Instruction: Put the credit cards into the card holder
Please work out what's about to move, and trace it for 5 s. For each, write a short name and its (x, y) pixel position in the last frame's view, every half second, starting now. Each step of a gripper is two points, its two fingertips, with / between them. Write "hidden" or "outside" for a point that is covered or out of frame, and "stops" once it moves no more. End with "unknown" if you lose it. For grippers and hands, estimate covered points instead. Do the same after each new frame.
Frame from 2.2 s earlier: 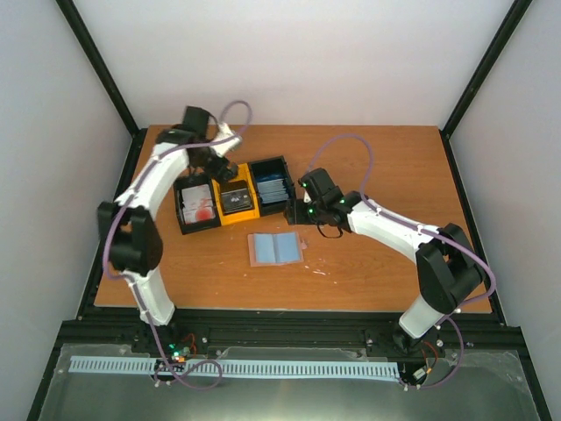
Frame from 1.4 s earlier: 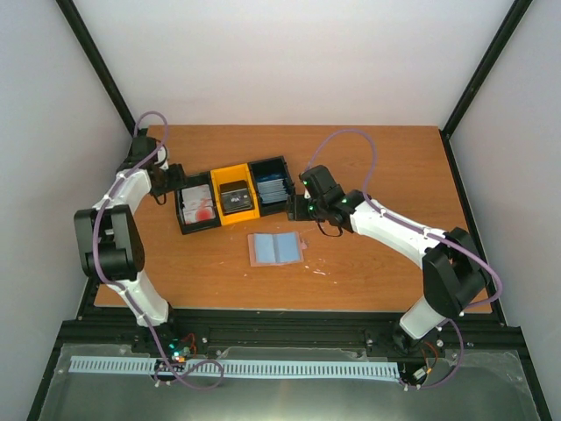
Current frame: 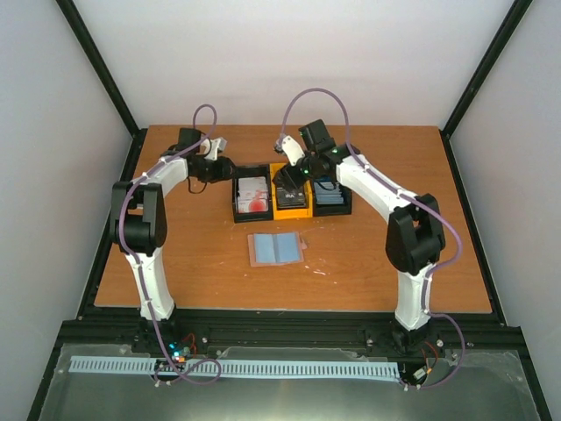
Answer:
black credit card: (291, 196) (291, 196) (293, 196) (293, 195) (293, 195) (293, 193) (292, 188) (296, 174) (302, 173) (300, 172) (295, 167)
black credit card: hidden hidden hidden hidden hidden hidden (292, 188) (296, 174) (302, 173) (300, 172) (295, 167)
robot's left gripper: (232, 175)/(240, 173) (231, 186)/(240, 182) (224, 187)/(235, 183) (221, 185)/(232, 181) (220, 186)/(231, 183) (219, 190)/(230, 187) (216, 187)/(228, 184) (219, 178)/(234, 175) (239, 170)/(251, 167) (275, 167)/(286, 163) (281, 173)/(287, 167)
robot's right gripper: (274, 183)/(286, 171) (286, 197)/(297, 183) (289, 201)/(298, 185) (288, 205)/(295, 187) (288, 203)/(292, 192) (289, 200)/(292, 194) (291, 183)/(291, 183) (290, 169)/(290, 169) (305, 170)/(306, 170) (302, 172)/(302, 172) (301, 163)/(302, 163)

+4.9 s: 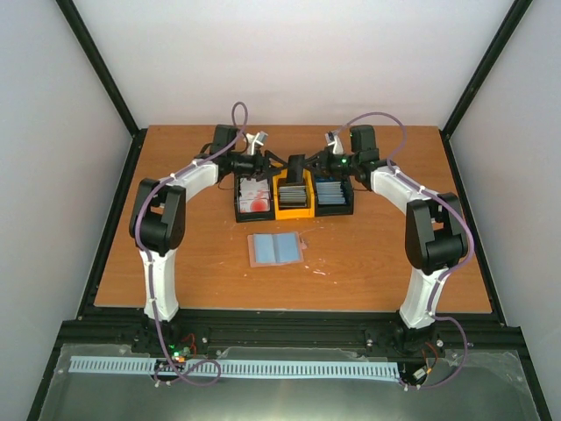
black credit card: (295, 168) (293, 163) (292, 161) (290, 157) (288, 154) (287, 153) (287, 155) (287, 154) (286, 154) (286, 153) (291, 156)
black credit card: (295, 168) (293, 163) (292, 161) (290, 157) (288, 154) (287, 153) (287, 155) (287, 154) (286, 154) (286, 154) (289, 159)
robot's left gripper: (281, 172)/(287, 166) (287, 167)/(289, 164) (289, 163)/(289, 161) (289, 162)/(289, 162) (285, 155)/(285, 155) (285, 156)/(285, 156) (285, 158)/(284, 158) (284, 157)/(284, 157) (284, 157)/(284, 157) (284, 156)/(284, 156) (289, 157)/(289, 156)
robot's right gripper: (302, 165)/(302, 165) (300, 160)/(300, 161) (298, 157)/(299, 158) (304, 152)/(307, 157) (304, 133)/(305, 137) (296, 136)/(297, 137) (296, 134)/(297, 135) (297, 136)/(298, 137) (297, 137)/(297, 137) (291, 145)/(291, 145) (292, 157)/(293, 157)

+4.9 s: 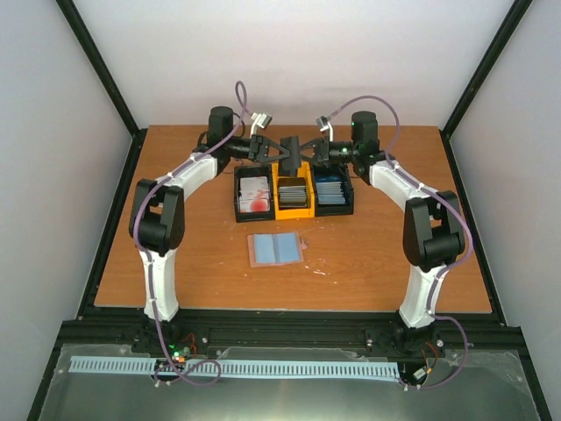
black credit card: (290, 153) (294, 171) (305, 174) (314, 175) (313, 173) (304, 188) (299, 213) (302, 224) (299, 233) (288, 240) (288, 245)
black credit card: (288, 158) (294, 166) (290, 172) (287, 176) (288, 187) stops
robot's left gripper: (289, 154)/(288, 154) (291, 166)/(291, 165) (289, 170)/(290, 169) (284, 170)/(286, 169) (275, 158)/(283, 155) (242, 166)/(262, 166) (209, 188)/(234, 184) (216, 221)/(236, 212) (231, 236)/(249, 230) (251, 247)/(262, 243) (251, 247)/(257, 245)
robot's right gripper: (292, 153)/(292, 153) (298, 166)/(298, 166) (309, 169)/(309, 169) (319, 168)/(319, 169) (321, 163)/(321, 163) (308, 180)/(308, 180) (301, 205)/(301, 205) (305, 222)/(305, 222) (303, 222)/(303, 222) (290, 231)/(290, 231) (289, 236)/(289, 236)

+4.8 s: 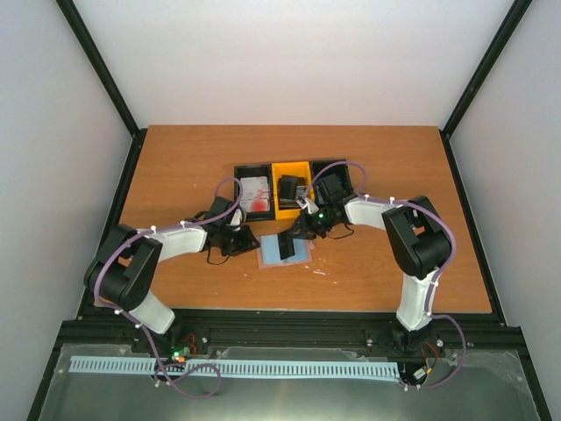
black credit card: (286, 245) (294, 246) (290, 246) (285, 246) (282, 246) (280, 247) (277, 247) (274, 248) (271, 249) (277, 246) (280, 244)
robot's left gripper: (253, 247)/(259, 245) (249, 246)/(257, 243) (253, 251)/(262, 247) (252, 253)/(259, 251) (252, 253)/(256, 252) (250, 253)/(254, 251) (250, 253)/(254, 252) (249, 253)/(253, 252) (248, 253)/(252, 252) (240, 250)/(249, 247) (246, 250)/(258, 245)
robot's right gripper: (287, 236)/(287, 236) (295, 238)/(295, 238) (291, 237)/(292, 237) (287, 238)/(287, 238) (283, 236)/(284, 236) (283, 236)/(284, 236) (279, 238)/(279, 239) (278, 240)/(278, 240) (274, 242)/(275, 242) (275, 233)/(285, 235) (285, 243)/(296, 244)

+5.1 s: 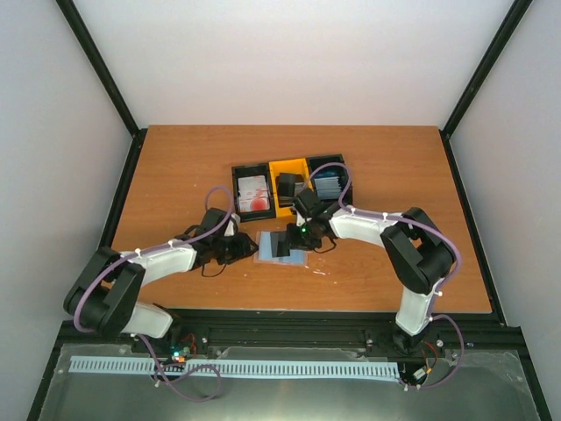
black credit card: (280, 244) (276, 246) (270, 247) (268, 248) (269, 248) (269, 248) (271, 248) (271, 248) (267, 249) (259, 250) (259, 250)
robot's left gripper: (248, 252)/(258, 248) (252, 252)/(260, 249) (253, 252)/(260, 250) (254, 251)/(261, 249) (239, 231)/(257, 226) (239, 234)/(262, 229) (249, 245)/(263, 241) (251, 252)/(264, 248) (258, 252)/(266, 250) (258, 251)/(266, 249) (249, 248)/(258, 246)
robot's right gripper: (284, 245)/(292, 246) (278, 245)/(284, 246) (272, 248)/(279, 248) (269, 250)/(277, 251) (285, 233)/(297, 233) (293, 246)/(305, 247) (299, 238)/(311, 239) (287, 247)/(300, 246) (276, 247)/(289, 247) (266, 249)/(277, 250) (267, 241)/(279, 243)

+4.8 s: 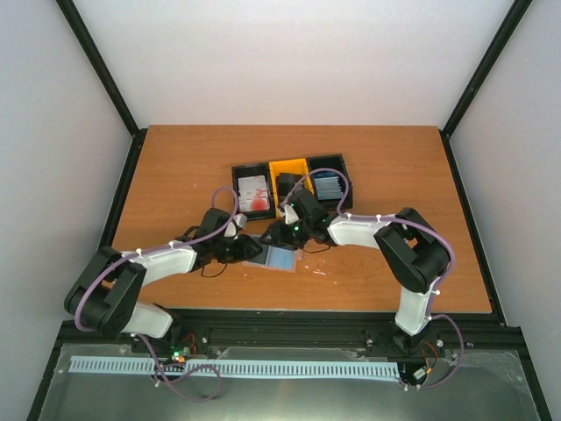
robot's left gripper: (255, 252)/(262, 250) (241, 248)/(253, 245) (247, 255)/(254, 253) (249, 256)/(255, 254) (249, 256)/(255, 254) (244, 252)/(251, 250) (244, 248)/(254, 245) (251, 252)/(262, 249) (258, 255)/(267, 252) (261, 249)/(270, 246) (238, 238)/(251, 234)
robot's right gripper: (260, 241)/(271, 244) (281, 244)/(291, 246) (276, 246)/(284, 248) (265, 244)/(275, 245) (256, 238)/(266, 240) (251, 236)/(262, 239) (269, 239)/(282, 241) (277, 237)/(286, 237) (276, 234)/(284, 234) (271, 244)/(278, 244) (272, 242)/(278, 242)

